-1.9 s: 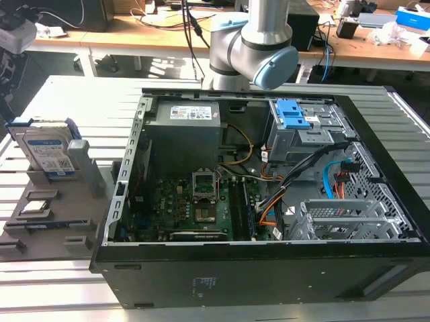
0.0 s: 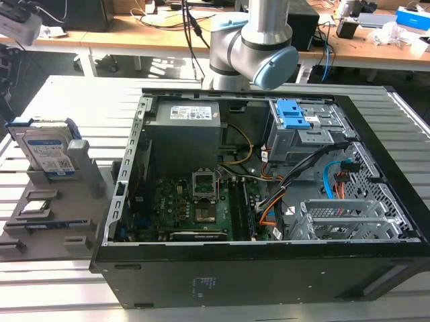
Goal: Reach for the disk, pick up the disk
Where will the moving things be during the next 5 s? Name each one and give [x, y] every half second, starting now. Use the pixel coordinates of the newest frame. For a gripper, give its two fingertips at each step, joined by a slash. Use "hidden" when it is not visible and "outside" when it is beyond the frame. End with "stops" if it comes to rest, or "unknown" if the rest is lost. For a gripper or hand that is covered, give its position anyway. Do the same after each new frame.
gripper: [4, 117]/[3, 117] [3, 117]/[3, 117] [3, 117]/[3, 117] [3, 117]/[3, 117] [3, 117]/[2, 118] [2, 117]/[2, 118] [2, 118]/[2, 118] [4, 115]/[0, 120] [8, 110]/outside [9, 107]/outside [17, 98]/[4, 113]

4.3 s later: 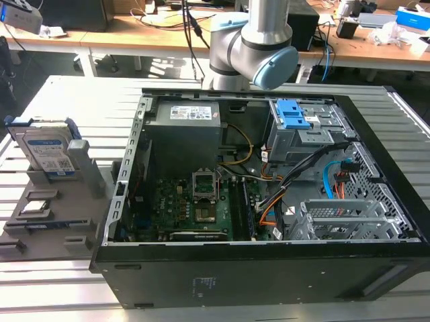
gripper: [8, 108]/outside [14, 101]/[1, 118] [18, 96]/[6, 112] [21, 100]/[9, 116] [23, 106]/[12, 122] [26, 113]/[15, 129] [28, 116]/[17, 132] [29, 118]/[19, 134] [30, 119]/[19, 135] stops

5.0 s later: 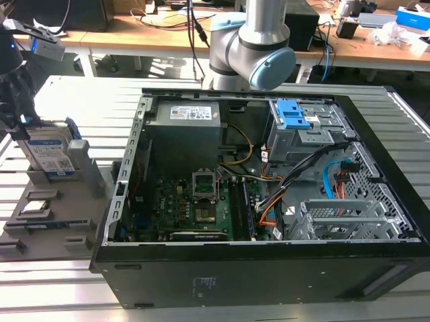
gripper: [31, 122]/[21, 138] [31, 123]/[22, 139] [32, 123]/[22, 139] [32, 124]/[23, 140] [33, 125]/[23, 141] [33, 126]/[24, 142] [34, 127]/[24, 143] stops

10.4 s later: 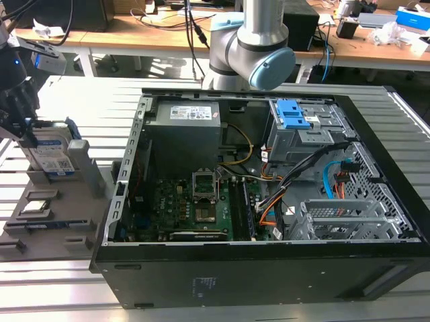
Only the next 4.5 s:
hard disk in blue caddy: [48, 149] [48, 147] [48, 146] [47, 143] [47, 140] [46, 136] [45, 133] [44, 129] [43, 126] [43, 124]
gripper: [34, 136]/[29, 145] [34, 134]/[28, 144] [33, 132]/[27, 142] [32, 129]/[26, 139] [31, 126]/[25, 136] [29, 122]/[23, 132] [27, 118]/[21, 128] [26, 114]/[19, 124] [24, 111]/[18, 120] [23, 107]/[16, 116]

